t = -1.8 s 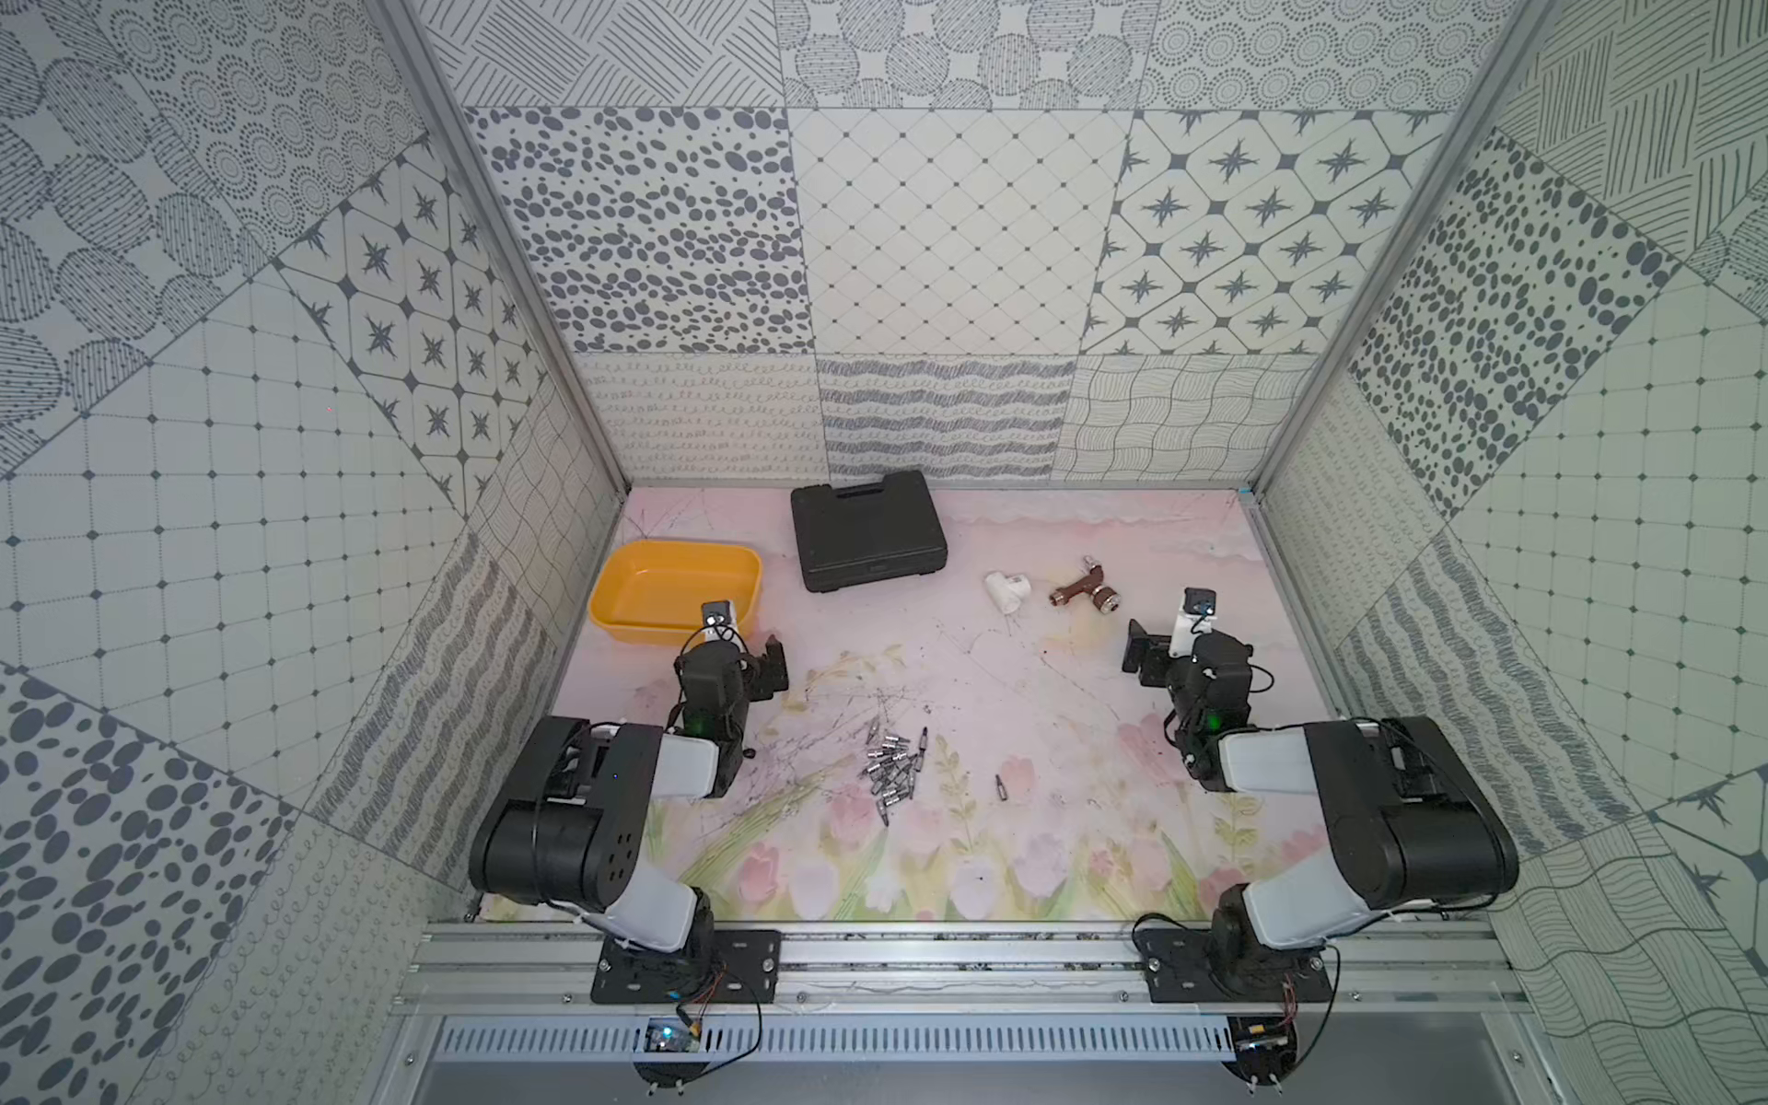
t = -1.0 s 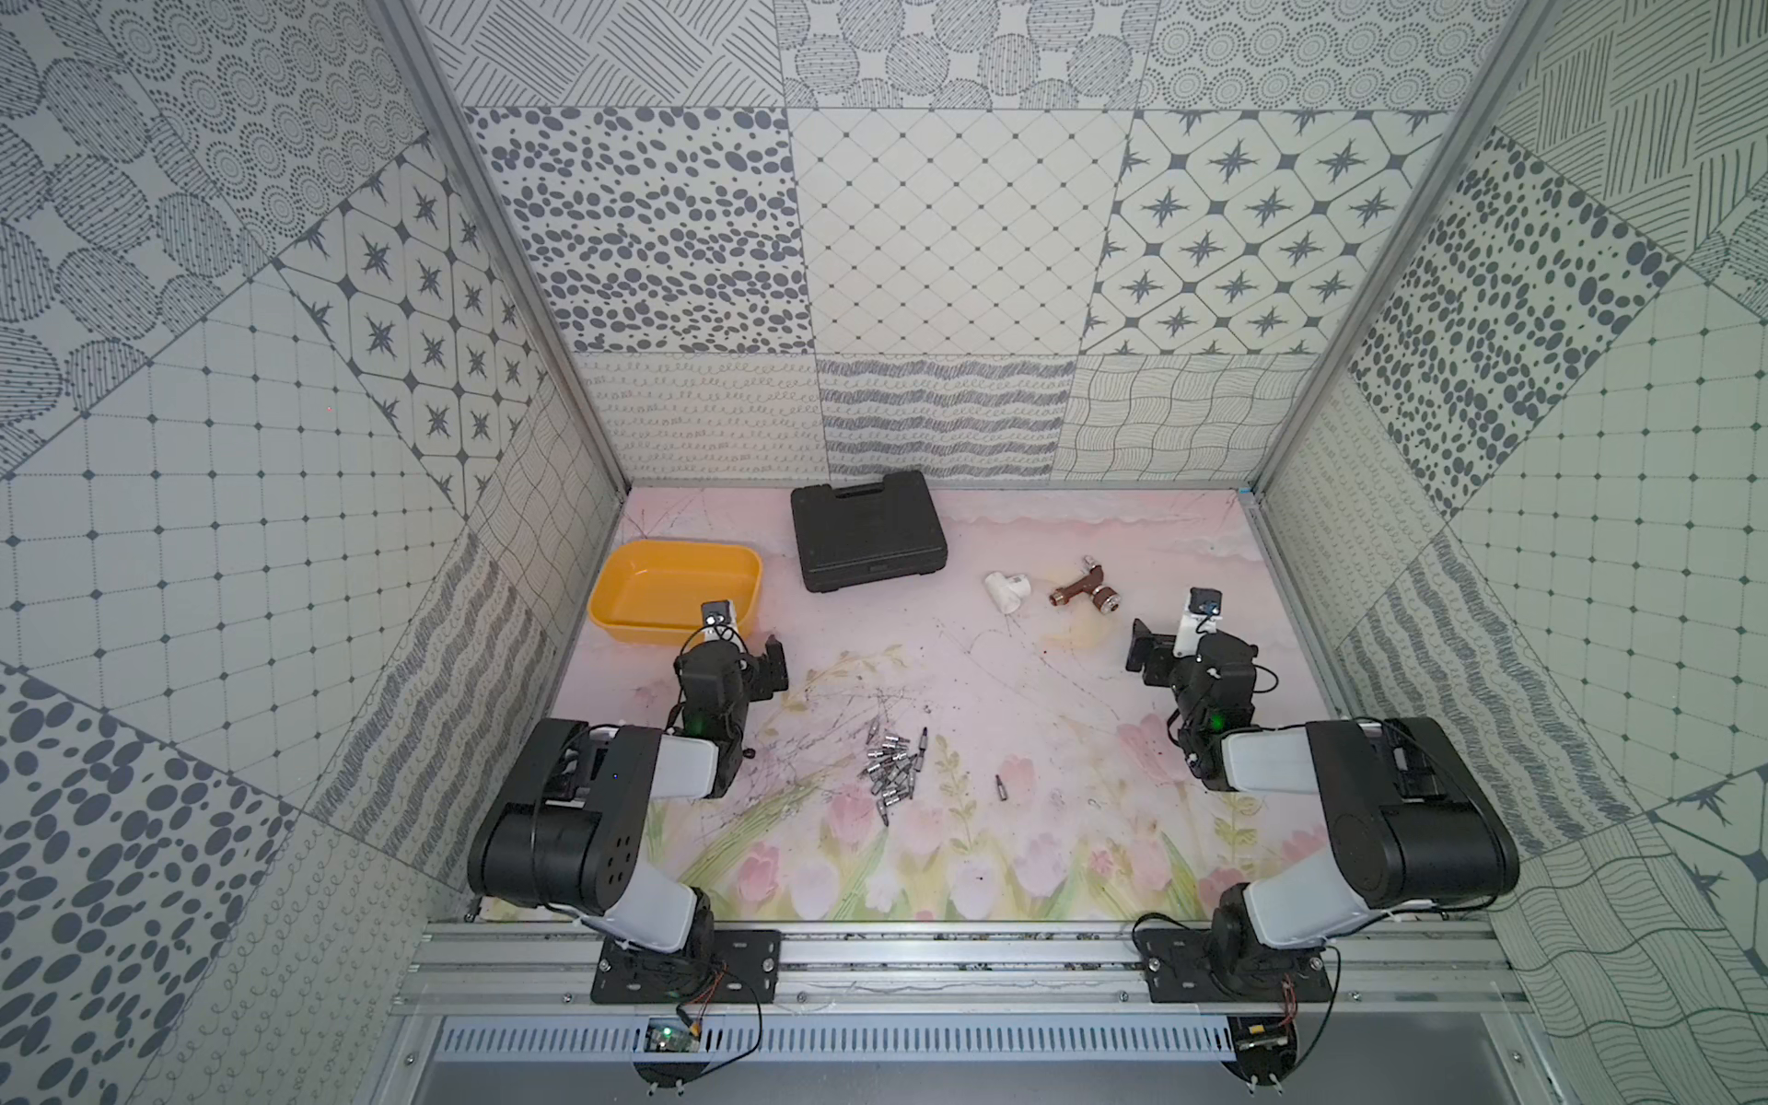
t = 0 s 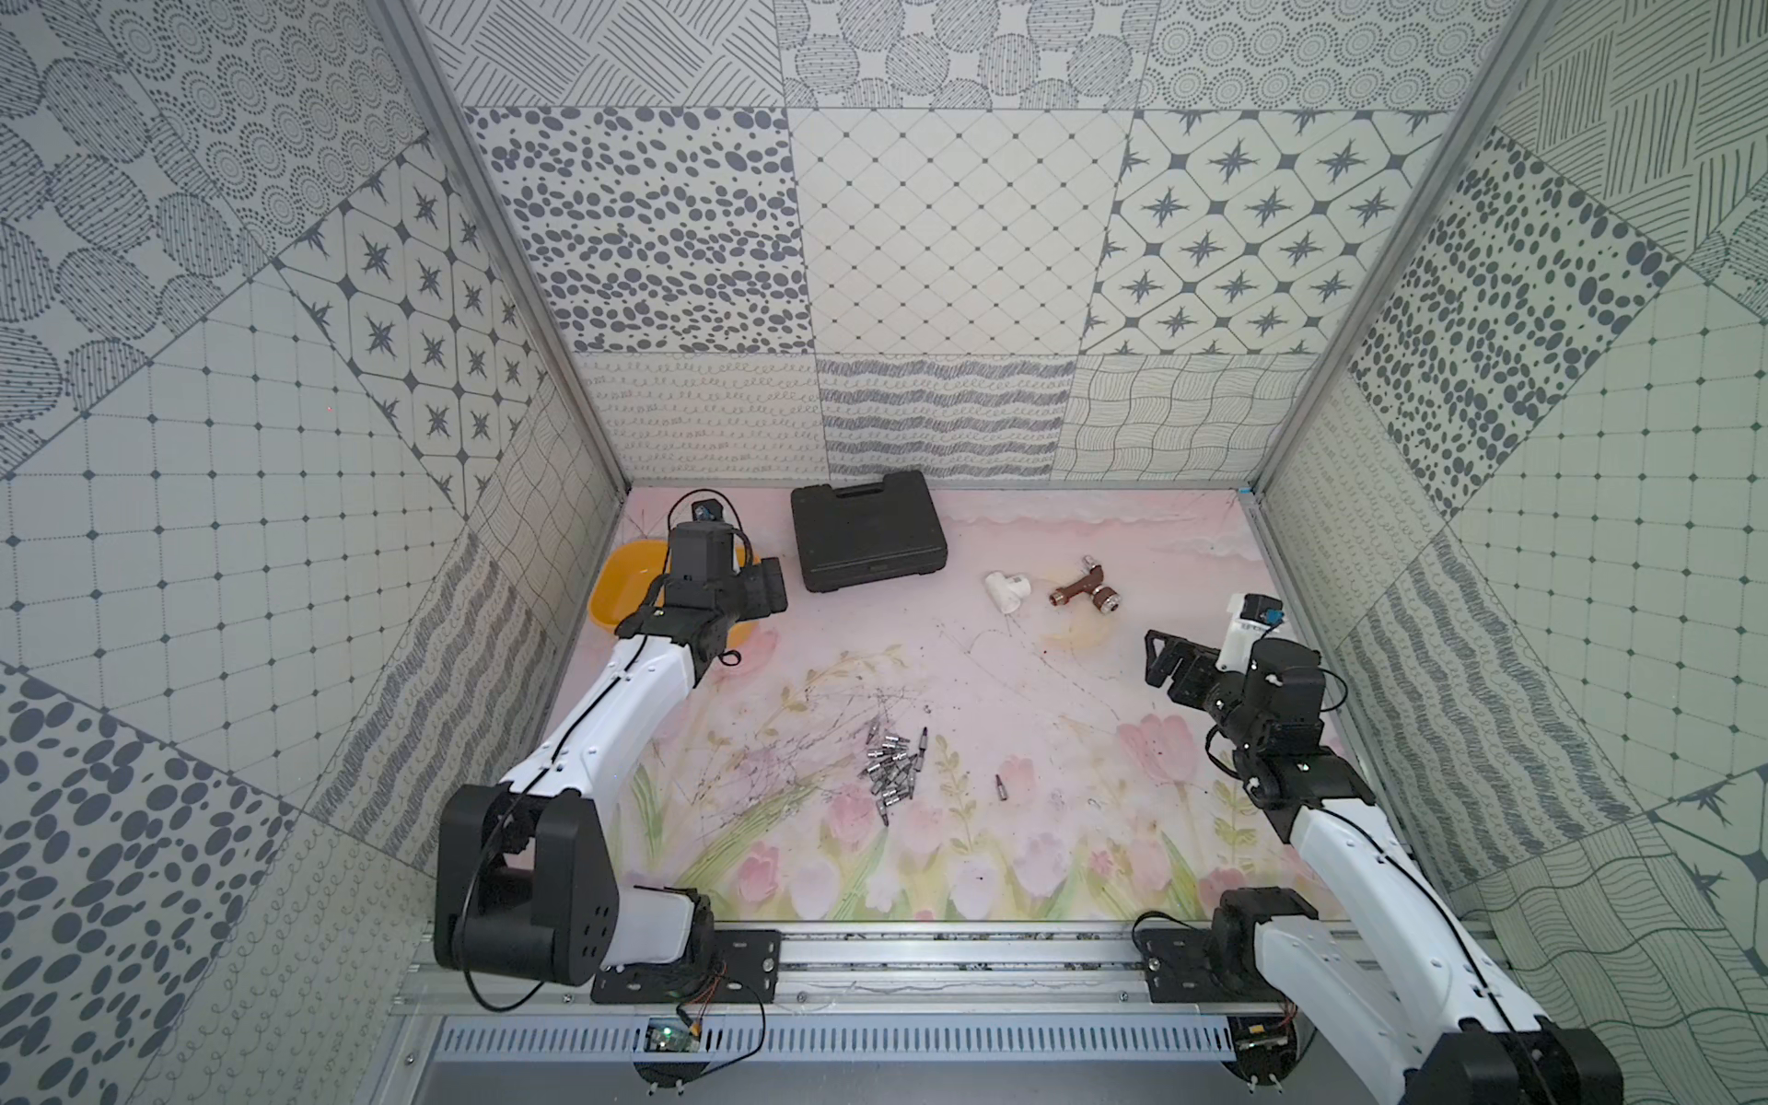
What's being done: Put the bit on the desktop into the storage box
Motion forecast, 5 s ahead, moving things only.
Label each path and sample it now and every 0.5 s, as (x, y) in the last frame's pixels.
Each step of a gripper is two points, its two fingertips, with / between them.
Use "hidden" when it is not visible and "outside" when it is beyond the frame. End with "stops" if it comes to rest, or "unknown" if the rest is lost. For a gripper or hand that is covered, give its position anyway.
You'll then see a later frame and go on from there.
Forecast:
yellow storage box: (677, 588) (677, 592) (677, 602) (683, 614) (741, 621) (831, 624) (920, 627) (939, 630) stops
robot's left gripper: (711, 585)/(774, 575) (737, 608)/(787, 604) (754, 615)/(775, 615) (753, 625)/(759, 625) (806, 637)/(812, 638) (910, 650)/(916, 653) (992, 663)/(997, 665) (1014, 672)/(1019, 674) (1009, 670)/(1027, 680) (981, 651)/(1030, 678) (895, 640)/(956, 665)
robot's right gripper: (1149, 635)/(1208, 653) (1130, 643)/(1185, 664) (1129, 646)/(1184, 667) (1129, 646)/(1183, 668) (1126, 646)/(1179, 669) (1124, 645)/(1177, 669) (1125, 646)/(1177, 670) (1125, 643)/(1178, 667) (1126, 642)/(1179, 667) (1132, 636)/(1187, 661) (1116, 653)/(1177, 674)

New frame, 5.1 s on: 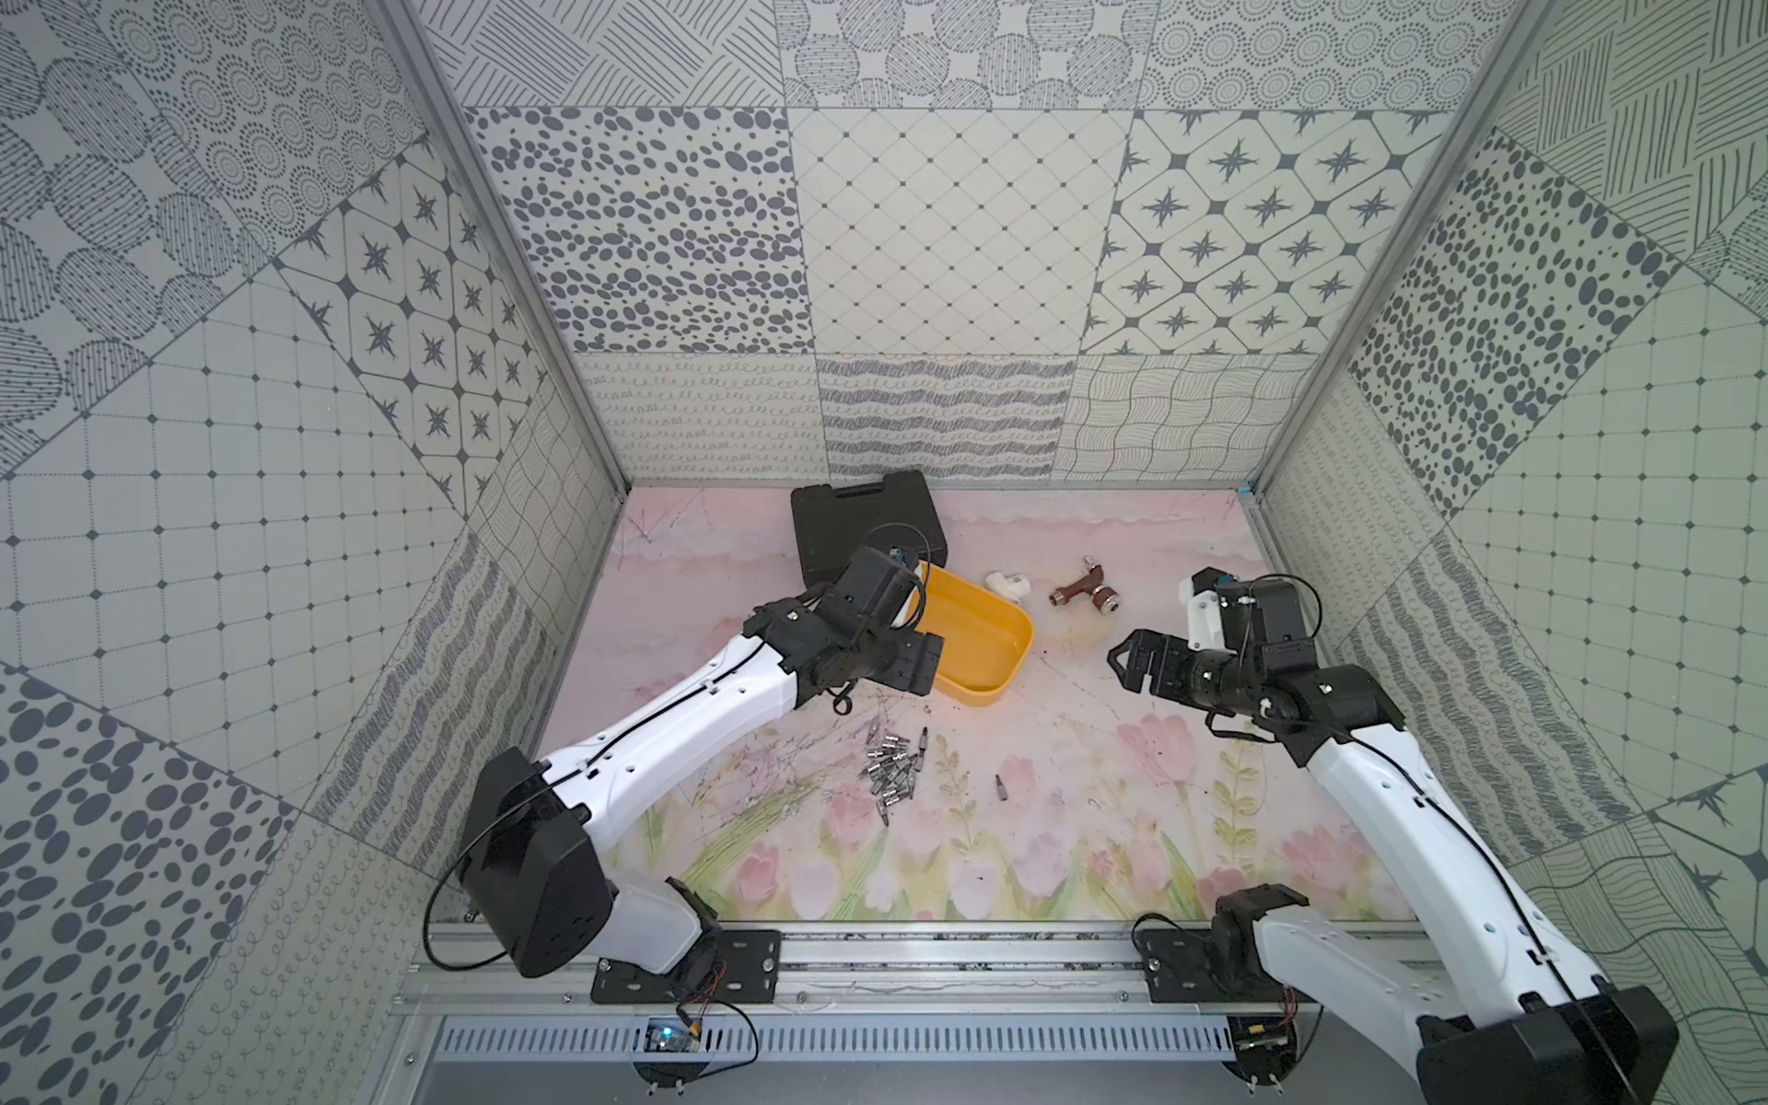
robot's left gripper: (872, 639)/(935, 659) (772, 658)/(840, 649) (733, 686)/(795, 658) (721, 685)/(781, 654) stops
robot's right gripper: (1108, 657)/(1170, 675) (1055, 692)/(1118, 694) (1015, 746)/(1072, 735) (994, 784)/(1032, 772) (991, 794)/(1012, 786) (996, 797)/(1010, 791) (997, 796)/(1006, 793) (998, 792)/(1005, 789) (984, 732)/(991, 730) (986, 630)/(993, 628) (978, 626)/(985, 624)

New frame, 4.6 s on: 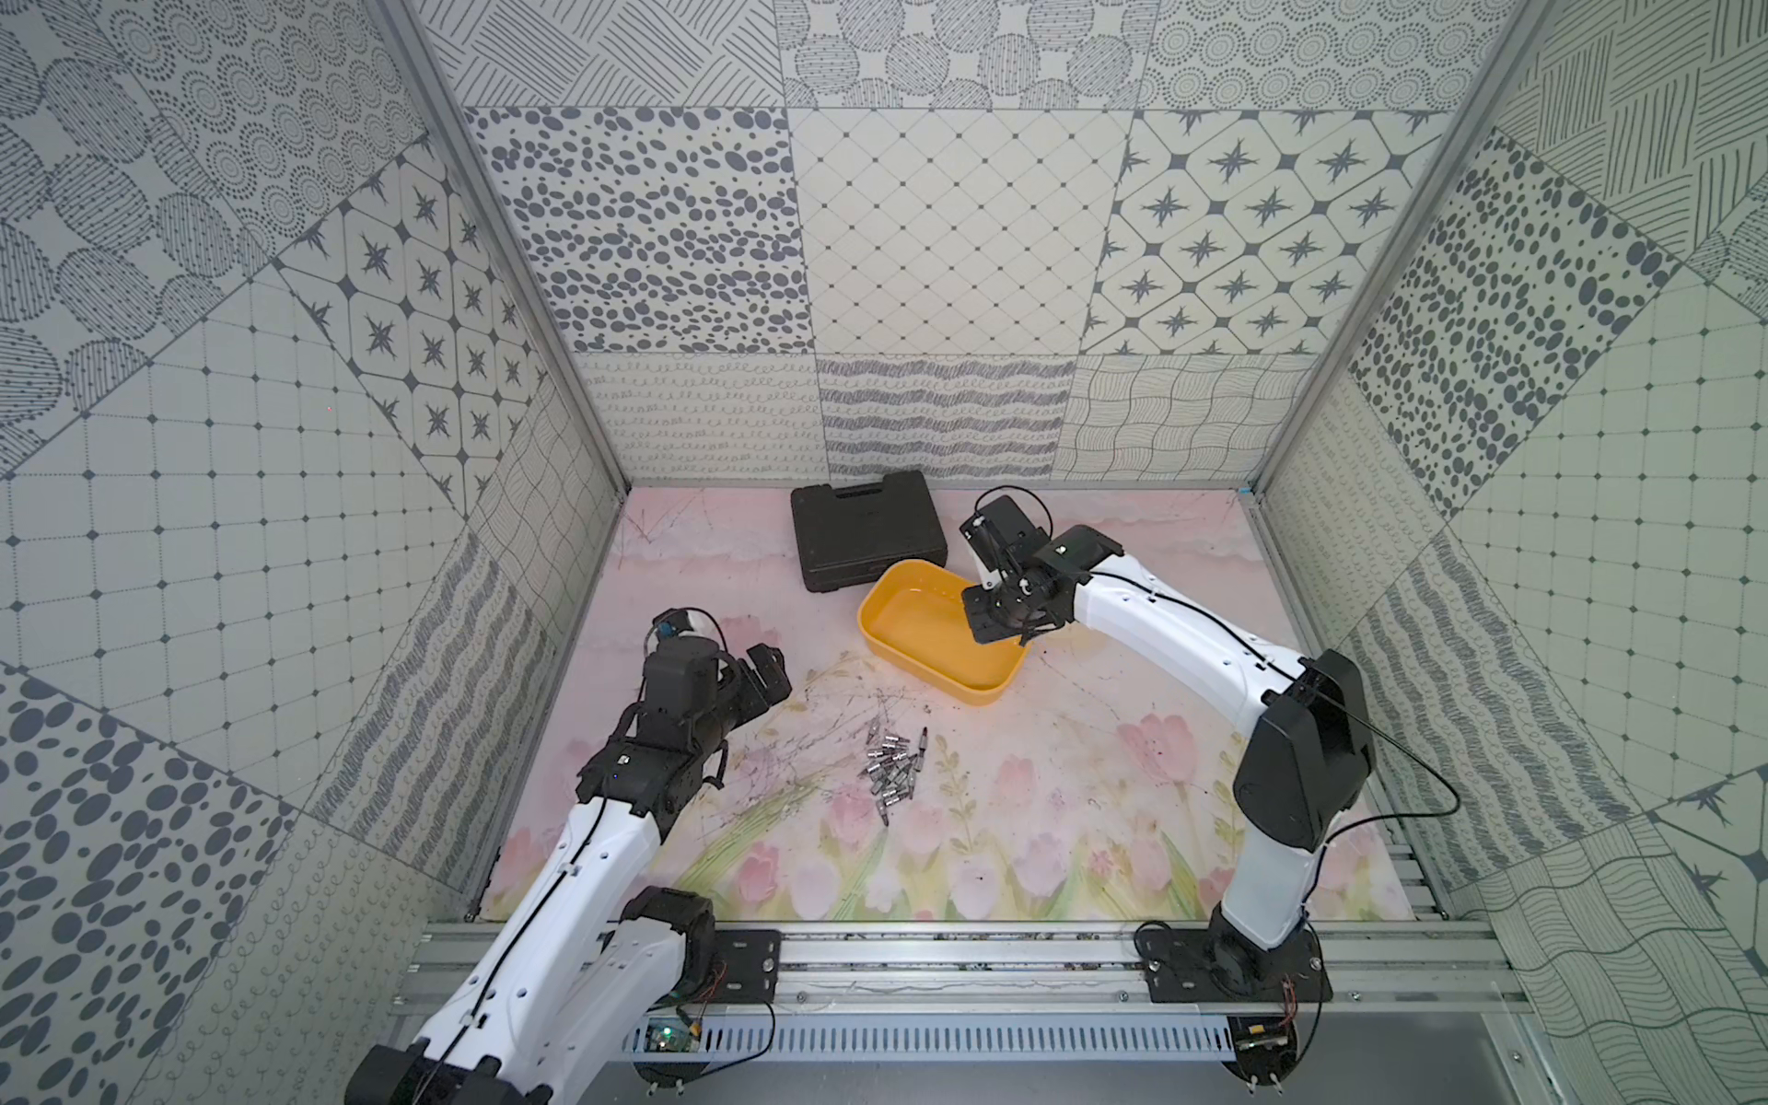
robot's right gripper: (983, 623)/(991, 621) (977, 629)/(983, 627) (976, 644)/(983, 642) (973, 647)/(986, 643) (966, 637)/(996, 628) (955, 652)/(1008, 633) (944, 706)/(1008, 679) (920, 734)/(976, 712) (920, 741)/(951, 729) (911, 739)/(935, 730) (911, 741)/(930, 734)

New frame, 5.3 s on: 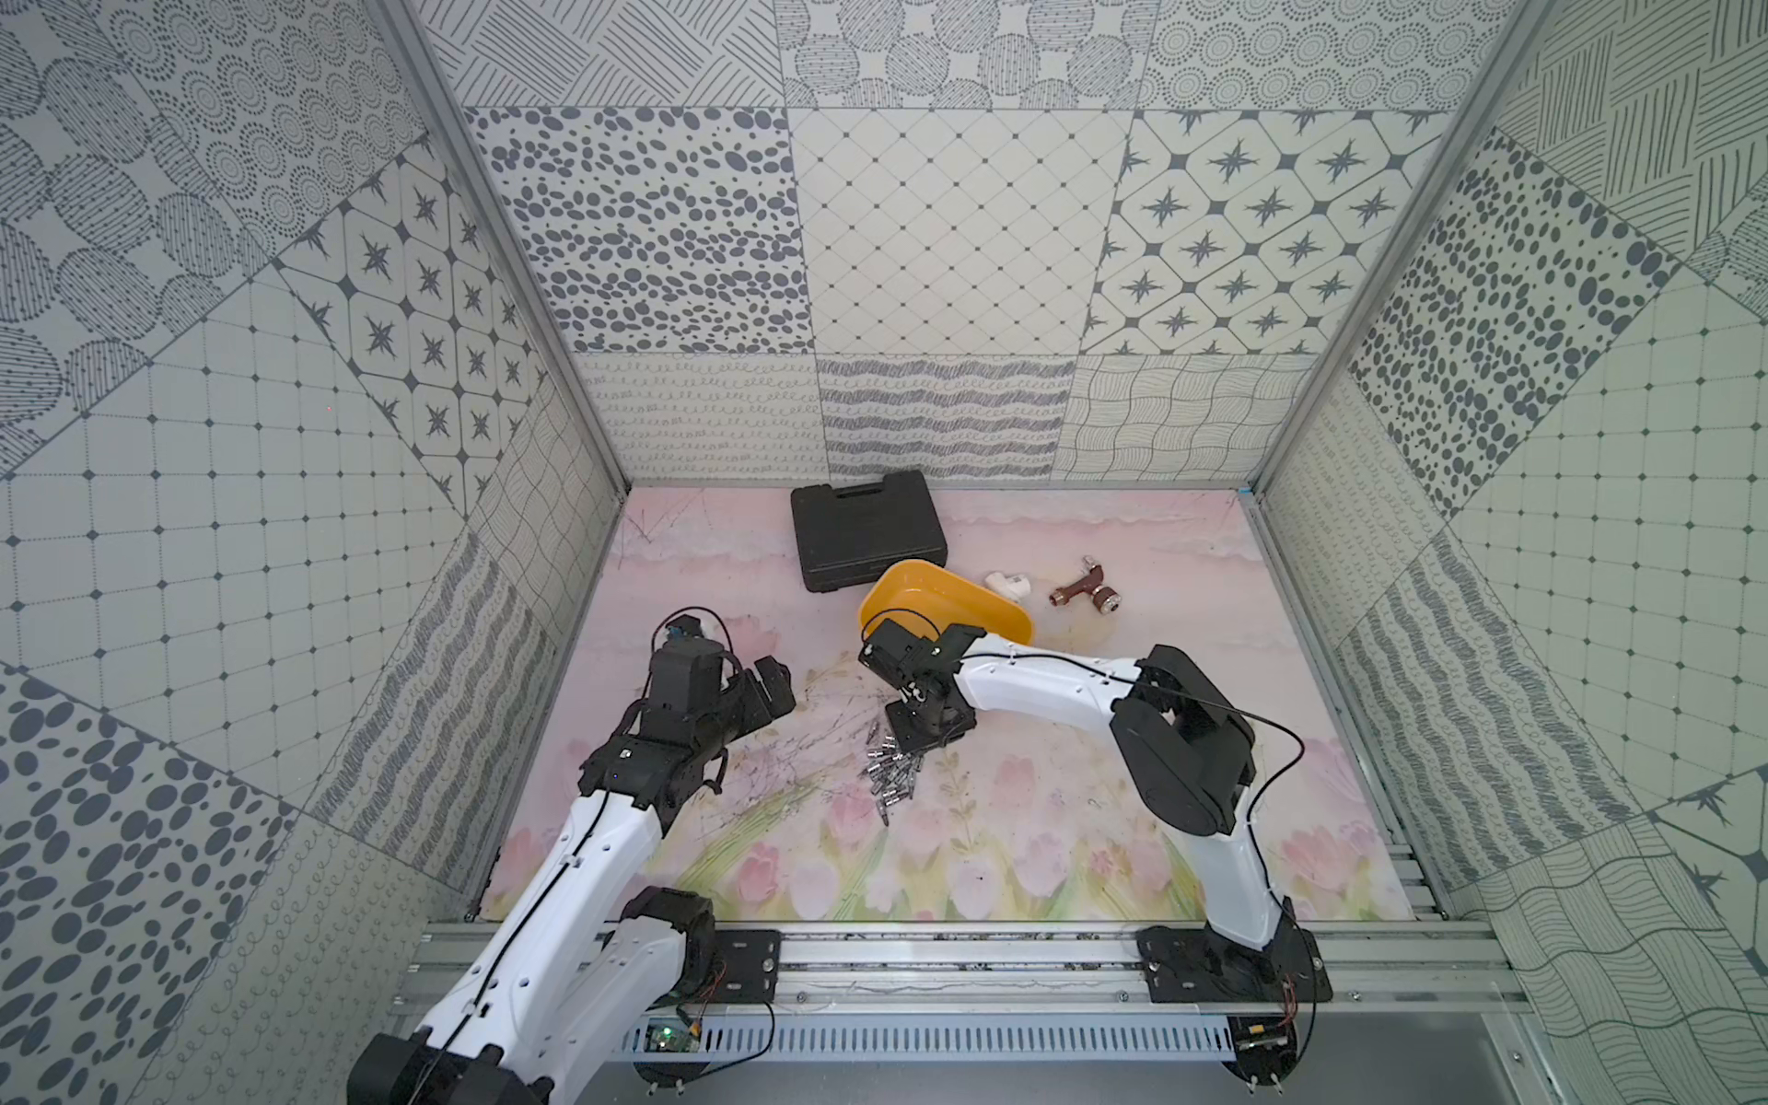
robot's right gripper: (912, 744)/(930, 737) (914, 745)/(929, 739) (919, 744)/(927, 741) (920, 741)/(928, 738) (922, 707)/(929, 705) (944, 652)/(951, 651) (969, 614)/(976, 613) (976, 630)/(983, 628) (979, 641)/(985, 639) stops

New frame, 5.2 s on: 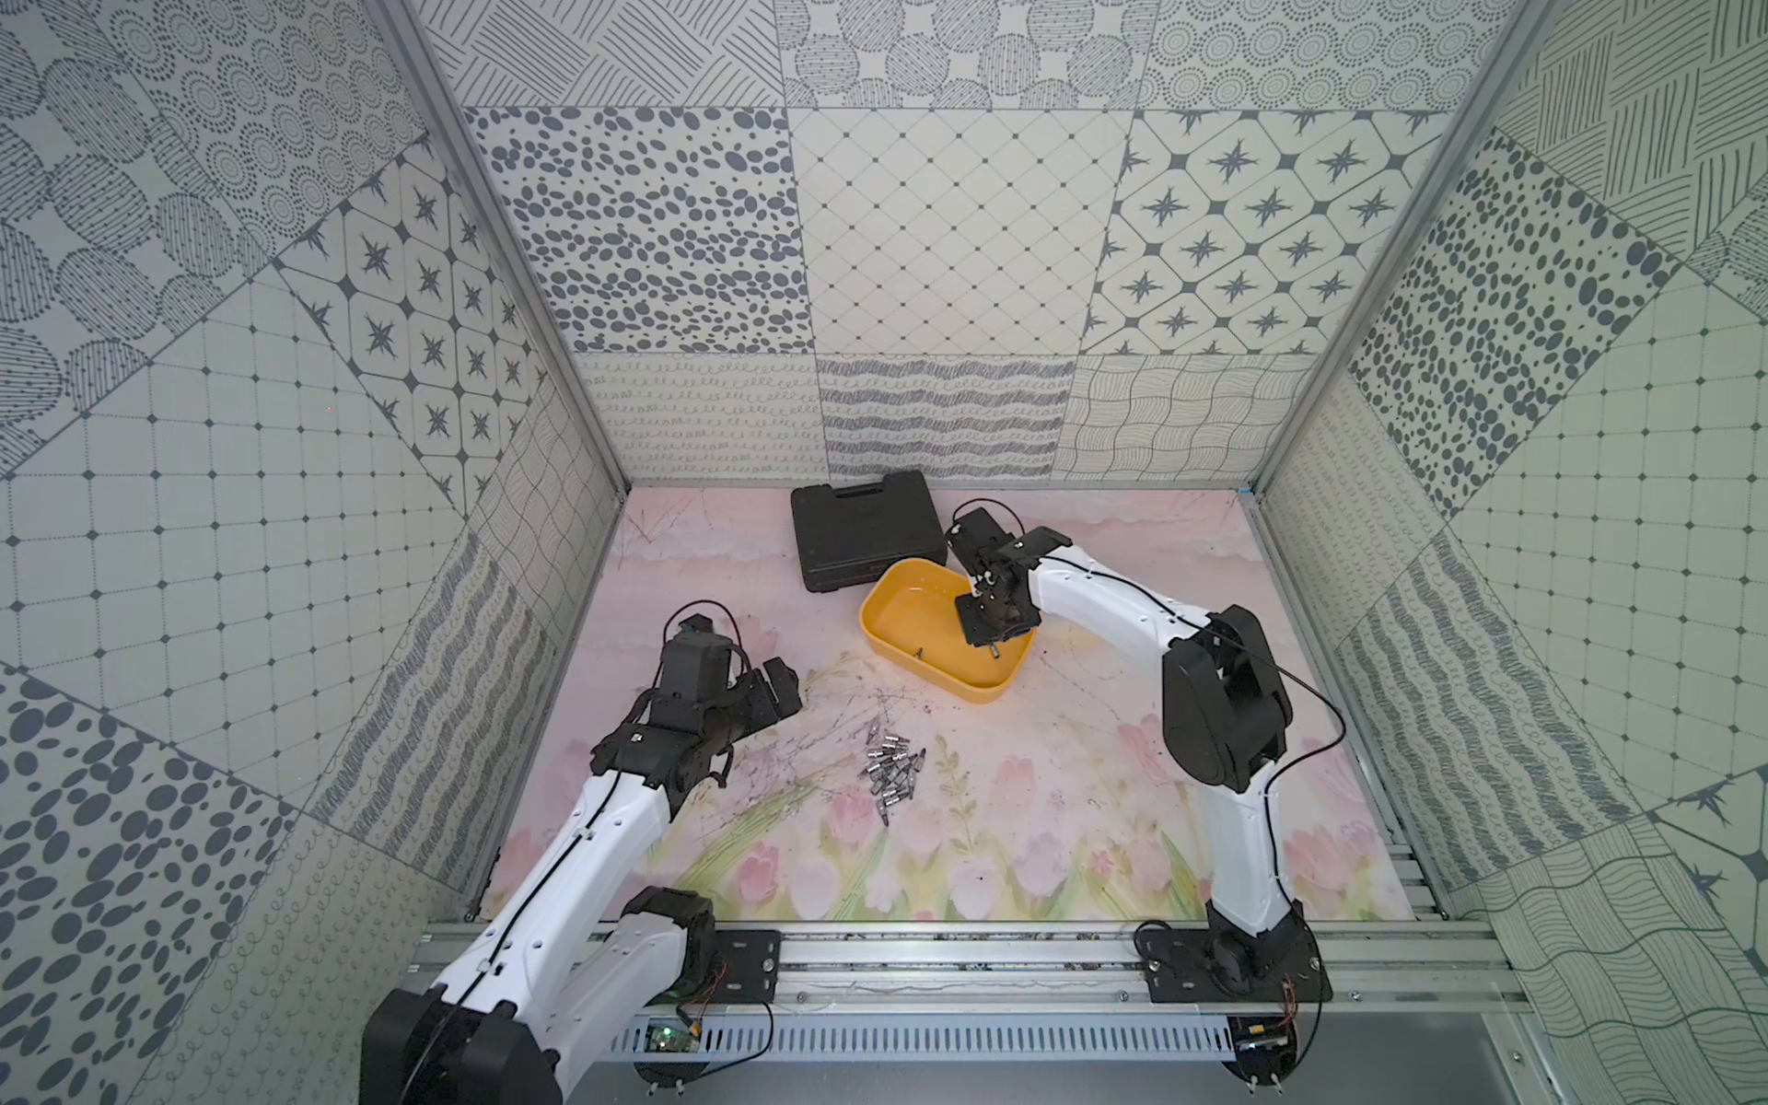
robot's left gripper: (730, 706)/(792, 677) (734, 700)/(795, 673) (761, 690)/(812, 671) (821, 707)/(864, 702) (853, 727)/(882, 731) (861, 733)/(877, 737) (868, 732)/(879, 735) (865, 736)/(876, 739) (865, 734)/(873, 737) (867, 716)/(874, 718) (884, 663)/(891, 665)
robot's right gripper: (977, 633)/(998, 628) (999, 620)/(1028, 613) (1036, 645)/(1080, 636) (1044, 648)/(1110, 640) stops

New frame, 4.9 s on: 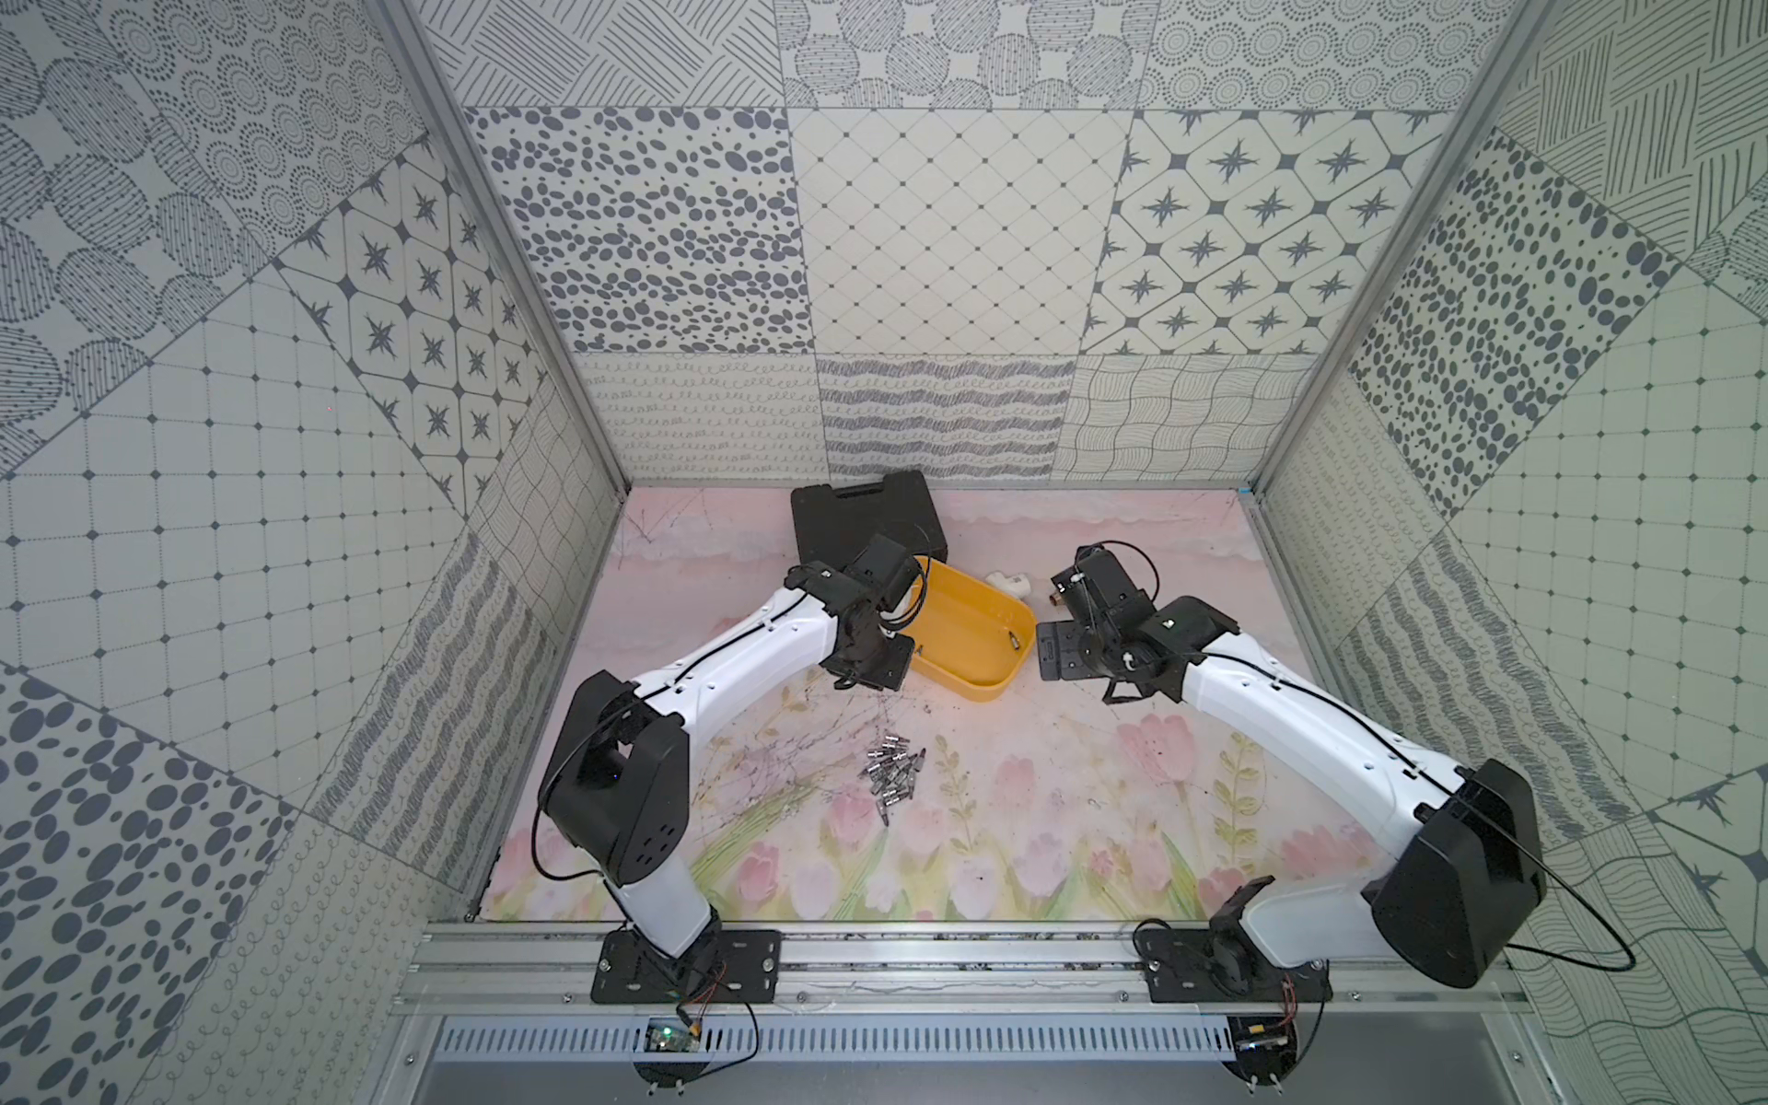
robot's left gripper: (879, 675)/(886, 677) (903, 627)/(910, 630) (926, 613)/(933, 616) (934, 626)/(940, 629) (931, 638)/(939, 642) (926, 637)/(943, 645) (916, 621)/(948, 635) (874, 634)/(923, 653) (828, 694)/(886, 710) (815, 756)/(870, 767) (840, 797)/(885, 809)

